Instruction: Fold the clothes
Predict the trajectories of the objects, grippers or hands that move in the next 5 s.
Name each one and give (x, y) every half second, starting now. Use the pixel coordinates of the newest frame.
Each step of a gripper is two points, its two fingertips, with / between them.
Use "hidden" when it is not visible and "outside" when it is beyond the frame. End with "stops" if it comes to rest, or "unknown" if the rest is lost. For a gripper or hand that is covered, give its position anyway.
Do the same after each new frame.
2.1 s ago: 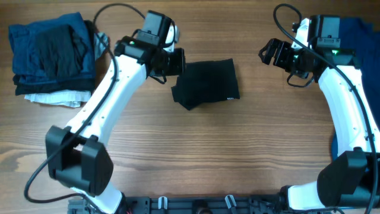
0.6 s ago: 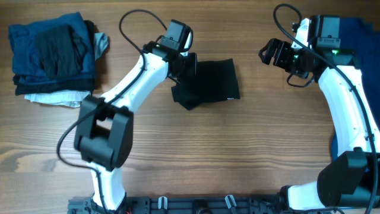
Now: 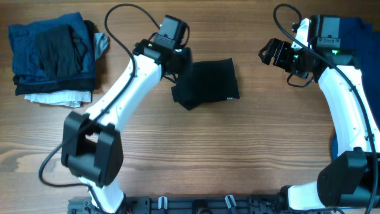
folded black garment: (207, 83) (207, 83) (207, 83) (207, 83) (207, 83) (207, 83) (207, 83) (207, 84) (205, 79) (203, 74) (201, 68)
robot's left gripper: (185, 64)/(185, 64) (203, 94)/(203, 94) (200, 96)/(200, 96) (177, 73)/(206, 71) (168, 83)/(195, 81) (168, 84)/(194, 87) (172, 89)/(196, 91) (181, 91)/(193, 92) (188, 91)/(189, 91) (189, 75)/(190, 75) (188, 71)/(189, 71)

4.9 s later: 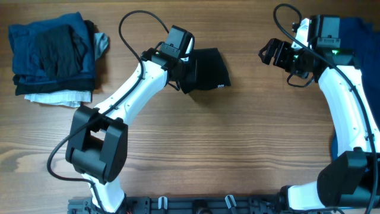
folded black garment: (202, 70) (196, 61) (189, 52) (145, 32) (83, 7) (42, 8) (34, 12) (41, 18) (43, 26) (44, 28) (51, 38)
robot's left gripper: (188, 71)/(190, 71) (187, 71)/(189, 71) (186, 57)/(188, 57) (163, 22)/(165, 22) outside outside (18, 5)/(20, 3) (27, 15)/(28, 14) (33, 23)/(35, 21) (42, 34)/(43, 33) (47, 49)/(48, 47)

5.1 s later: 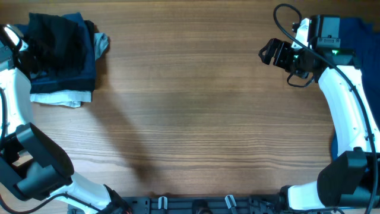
folded black garment: (52, 40) (50, 42) (50, 43) (45, 47) stops
robot's left gripper: (49, 54)/(50, 51) (24, 52)/(35, 33) (36, 40)/(36, 40) (31, 60)/(31, 60) (28, 58)/(28, 58) (35, 32)/(35, 32) (65, 43)/(65, 43) (29, 37)/(29, 37) (32, 53)/(32, 53) (39, 8)/outside (78, 26)/(90, 2)

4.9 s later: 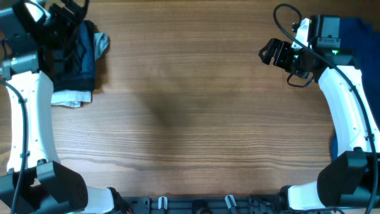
robot's right gripper: (262, 53)/(287, 63) (262, 53)/(287, 63) (262, 53)/(287, 63) (255, 51)/(282, 58) (261, 65)/(295, 59) (276, 126)/(310, 113) (269, 106)/(301, 99) (274, 106)/(303, 106) (271, 108)/(300, 109) stops

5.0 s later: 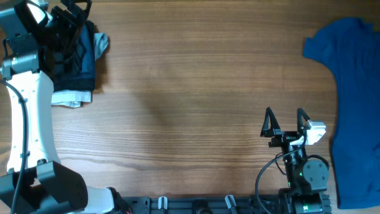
robot's left gripper: (78, 27)/(90, 3) (95, 27)/(113, 8) (111, 77)/(136, 74) (105, 110)/(129, 98) (103, 115)/(125, 104) (100, 119)/(122, 108) (94, 117)/(121, 110) (98, 113)/(130, 114) stops

